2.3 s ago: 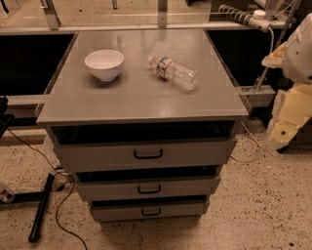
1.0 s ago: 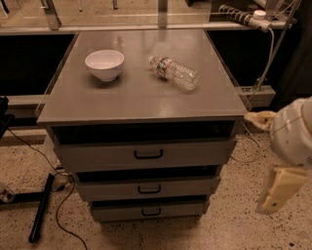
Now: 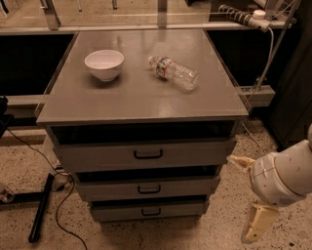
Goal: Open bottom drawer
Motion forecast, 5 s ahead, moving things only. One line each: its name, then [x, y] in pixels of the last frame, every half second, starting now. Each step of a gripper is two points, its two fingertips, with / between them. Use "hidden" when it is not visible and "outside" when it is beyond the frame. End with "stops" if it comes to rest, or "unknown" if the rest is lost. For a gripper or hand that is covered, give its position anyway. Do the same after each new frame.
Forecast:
robot gripper with yellow fingers: [228, 158]/[245, 241] [225, 161]/[238, 238] [228, 165]/[229, 233] [230, 167]/[225, 229] [231, 167]/[223, 228] [224, 170]/[217, 226] [223, 176]/[215, 228] [222, 181]/[216, 232] [219, 182]/[216, 233] [214, 185]/[214, 236] [205, 195]/[207, 244]

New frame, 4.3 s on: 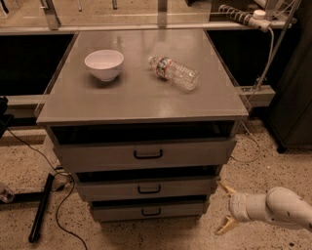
robot gripper with yellow fingers: [217, 182]/[216, 233] [208, 192]/[210, 242] [199, 202]/[203, 248] [192, 203]/[196, 248] [188, 202]/[194, 248] [188, 198]/[192, 242] [188, 196]/[191, 237] [189, 196]/[189, 233] [188, 196]/[185, 229] [188, 197]/[184, 227] [185, 199]/[182, 220]

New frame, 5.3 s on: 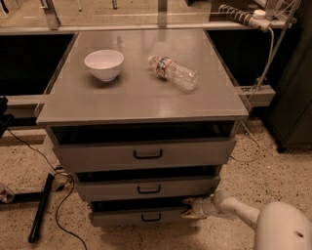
gray drawer with black handle: [149, 212] [149, 214] [149, 216] [149, 216] [149, 216] [149, 218] [150, 221] stops
robot gripper with yellow fingers: [183, 201]/[181, 215] [183, 204]/[182, 217] [183, 208]/[183, 222] [184, 208]/[183, 223] [185, 207]/[185, 225] [187, 209]/[187, 227] [189, 219]/[190, 232] [189, 220]/[190, 233] [190, 220]/[191, 233] [191, 220]/[191, 236] [192, 221]/[193, 242]

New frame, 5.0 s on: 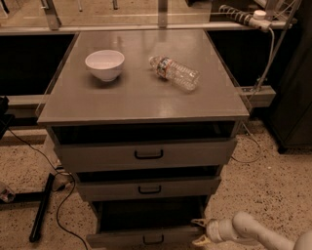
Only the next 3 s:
robot gripper with yellow fingers: [192, 221]/[193, 242] [192, 226]/[193, 240] [194, 230]/[195, 245] [195, 232]/[195, 247] [195, 232]/[195, 247] [195, 232]/[195, 247] [196, 229]/[198, 248]

